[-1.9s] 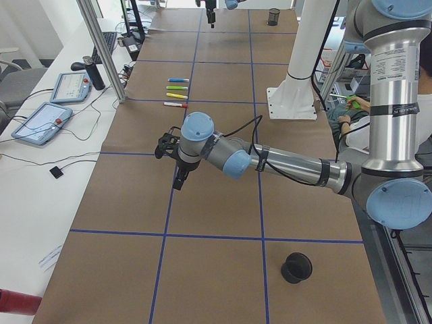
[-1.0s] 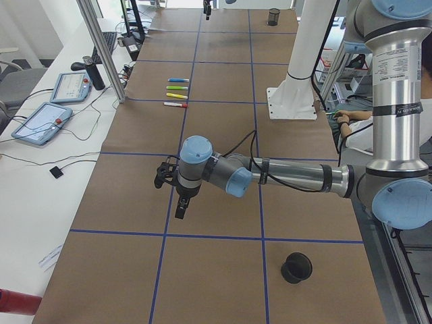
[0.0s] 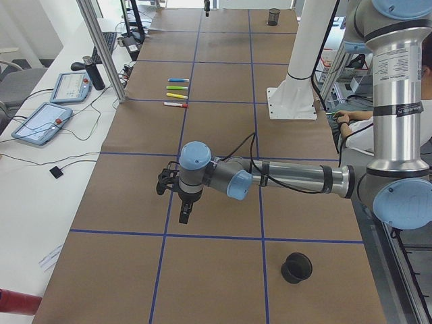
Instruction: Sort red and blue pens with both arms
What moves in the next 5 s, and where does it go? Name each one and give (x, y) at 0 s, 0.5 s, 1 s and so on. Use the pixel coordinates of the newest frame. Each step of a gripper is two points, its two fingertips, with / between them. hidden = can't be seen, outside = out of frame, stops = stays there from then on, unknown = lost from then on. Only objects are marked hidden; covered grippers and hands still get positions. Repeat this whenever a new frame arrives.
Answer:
robot's left gripper: (184, 221)/(190, 200) (190, 221)/(196, 199) (193, 223)/(198, 201) (194, 223)/(199, 201) (193, 219)/(199, 197) (180, 189)/(187, 170) (180, 150)/(187, 135) (180, 124)/(186, 112) (179, 113)/(184, 104) stops

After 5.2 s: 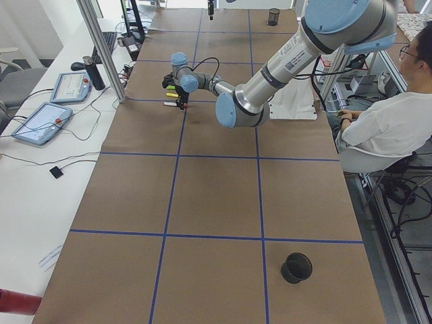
white pen with red cap: (175, 105) (175, 104) (175, 104) (173, 102) (160, 125) (148, 150) (142, 196) (154, 228) (187, 245) (220, 261) (254, 265)
robot's left gripper: (182, 111)/(186, 104) (183, 110)/(186, 105) (184, 109)/(185, 107) (182, 106)/(183, 104) (178, 124)/(179, 121) (159, 155)/(159, 153) (151, 197)/(151, 193) (161, 241)/(162, 237) (189, 267)/(189, 263) (230, 262)/(229, 257) (278, 261)/(275, 256)
robot's right gripper: (210, 23)/(208, 19) (210, 24)/(209, 20) (210, 25)/(209, 20) (210, 25)/(209, 20) (210, 25)/(209, 20) (211, 25)/(209, 21) (211, 26)/(209, 22) (211, 28)/(209, 23) (212, 30)/(210, 25) (214, 33)/(212, 28) (215, 36)/(213, 31)

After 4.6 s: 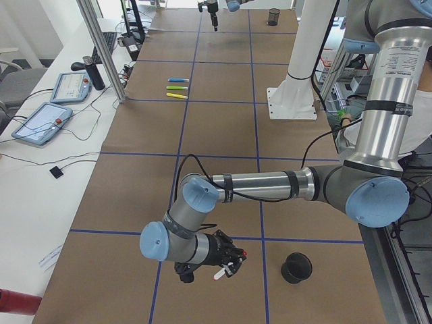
white pen with red cap: (229, 266) (263, 264) (296, 263) (303, 262) (304, 262) (304, 261) (301, 263) (298, 264) stops
robot's left gripper: (243, 259)/(241, 254) (288, 261)/(285, 257) (307, 255)/(304, 251) (320, 249)/(316, 245) (319, 249)/(315, 245) (315, 251)/(311, 247) (316, 259)/(305, 248) (309, 259)/(289, 237) (273, 249)/(259, 225) (230, 249)/(225, 222) (202, 236)/(200, 210)
robot's right gripper: (214, 34)/(212, 29) (216, 37)/(213, 32) (217, 39)/(215, 34) (217, 39)/(215, 35) (217, 40)/(215, 35) (217, 40)/(214, 36) (216, 40)/(214, 36) (214, 41)/(212, 36) (211, 41)/(209, 36) (200, 44)/(200, 38) (191, 59)/(192, 53)

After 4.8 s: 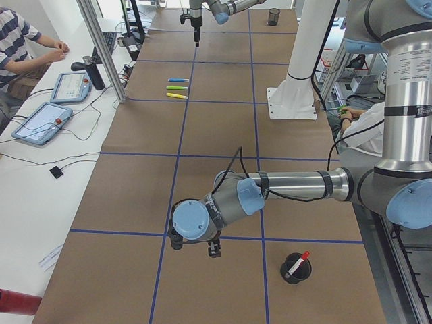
blue pen: (178, 80) (178, 80) (178, 80) (178, 80) (178, 80) (179, 70) (180, 53) (184, 37) (206, 24) (228, 12) (248, 5)
robot's left gripper: (212, 244)/(209, 217) (197, 231)/(196, 205) (193, 229)/(193, 203) (191, 228)/(193, 203) (191, 228)/(193, 202) (191, 228)/(193, 203) (191, 227)/(192, 202) (190, 225)/(191, 200) (178, 207)/(181, 184) (172, 198)/(177, 176) (168, 193)/(174, 171)
robot's right gripper: (194, 52)/(196, 46) (188, 68)/(189, 61) (184, 80)/(185, 73) (183, 83)/(184, 78) (183, 84)/(184, 81) (184, 83)/(184, 81) (182, 65)/(182, 64) (188, 40)/(188, 39) (207, 26)/(207, 25) (232, 12)/(232, 11) (257, 4)/(256, 3)

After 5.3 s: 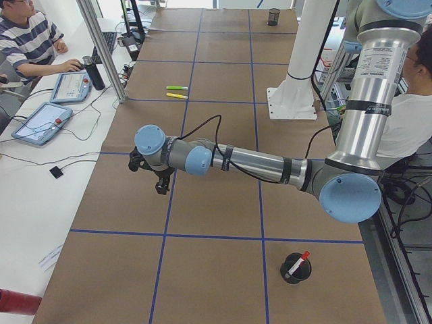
blue pen: (261, 3) (266, 3) (271, 4) (275, 6) (274, 13) (273, 17) stops
robot's left gripper: (167, 188)/(173, 167) (167, 182)/(174, 161) (167, 179)/(174, 158) (166, 177)/(173, 156) (166, 177)/(173, 156) (167, 178)/(173, 157) (170, 182)/(176, 161) (171, 194)/(177, 173) (181, 211)/(188, 189) (187, 214)/(193, 192) (189, 212)/(194, 190)
robot's right gripper: outside outside (278, 1)/outside (278, 4)/(278, 3) (276, 8)/(276, 7) (270, 11)/(271, 7) (254, 13)/(254, 9) (231, 11)/(229, 6) (215, 9)/(213, 4) (209, 8)/(207, 2) (209, 11)/(207, 6)

